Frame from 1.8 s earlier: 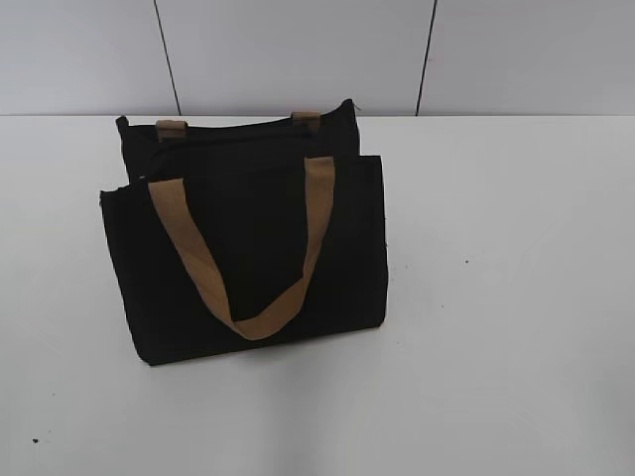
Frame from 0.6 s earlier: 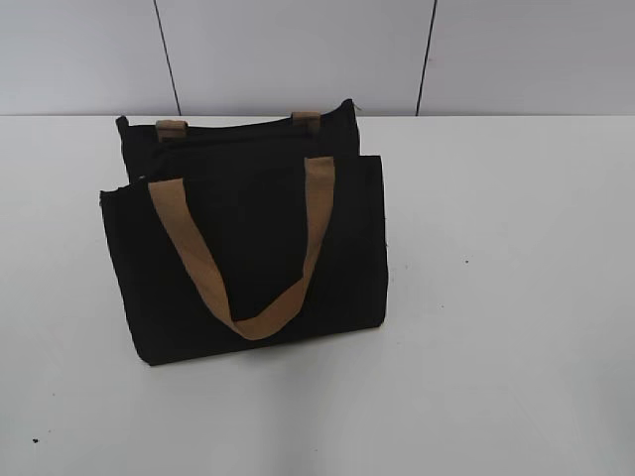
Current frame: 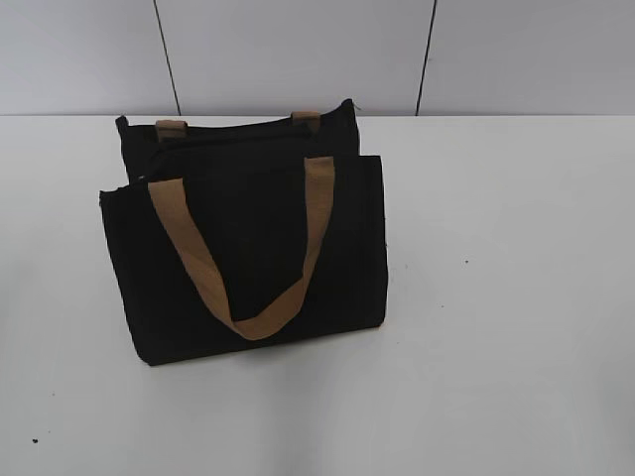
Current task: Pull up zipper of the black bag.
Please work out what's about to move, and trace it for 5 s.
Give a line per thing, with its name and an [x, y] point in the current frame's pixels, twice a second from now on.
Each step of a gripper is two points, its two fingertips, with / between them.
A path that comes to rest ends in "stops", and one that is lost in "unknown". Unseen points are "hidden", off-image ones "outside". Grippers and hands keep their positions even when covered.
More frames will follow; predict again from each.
robot's left gripper: outside outside [86, 233]/[115, 245] [155, 251]/[178, 261] [176, 248]/[178, 249] [119, 192]/[122, 193] [65, 171]/[69, 173] [43, 132]/[47, 134] [42, 99]/[45, 101] [70, 92]/[73, 95] [69, 92]/[73, 94]
robot's right gripper: outside outside outside outside outside outside outside outside outside outside [389, 166]/[437, 148]

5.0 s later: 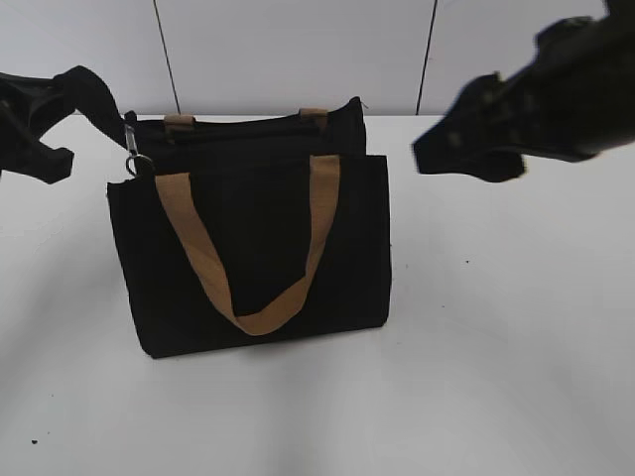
robot's left gripper: [70, 93]/[73, 95] [66, 73]/[69, 75] [66, 73]/[69, 75] [66, 72]/[69, 74] [66, 72]/[69, 74] [66, 72]/[69, 74] [65, 71]/[69, 73] [63, 69]/[67, 71] [60, 100]/[63, 102] [54, 124]/[58, 125] [39, 123]/[42, 124]
robot's right gripper: [412, 166]/[459, 148] [183, 130]/[238, 112] [104, 154]/[150, 141] [103, 175]/[148, 164] [119, 162]/[132, 161] [126, 163]/[126, 163] [114, 175]/[140, 165] [125, 159]/[125, 159] [131, 148]/[131, 148] [199, 130]/[199, 130] [176, 148]/[176, 148]

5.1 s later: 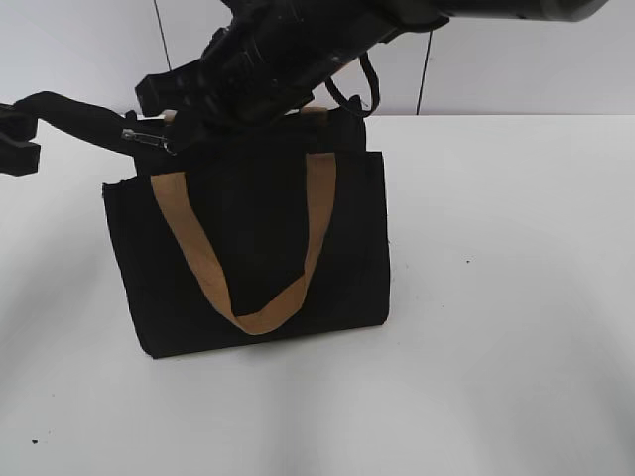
robot's left gripper: [28, 121]/[32, 123] [20, 142]/[24, 143] [20, 143]/[23, 144] [20, 143]/[23, 144] [19, 147]/[23, 149] [19, 150]/[23, 152] [6, 229]/[48, 234] outside outside stops
robot's right gripper: [175, 147]/[175, 147] [179, 149]/[179, 149] [217, 155]/[217, 155] [274, 147]/[274, 147] [330, 145]/[330, 145] [367, 152]/[367, 152] [349, 150]/[379, 125] [406, 104]/[454, 75] outside outside outside

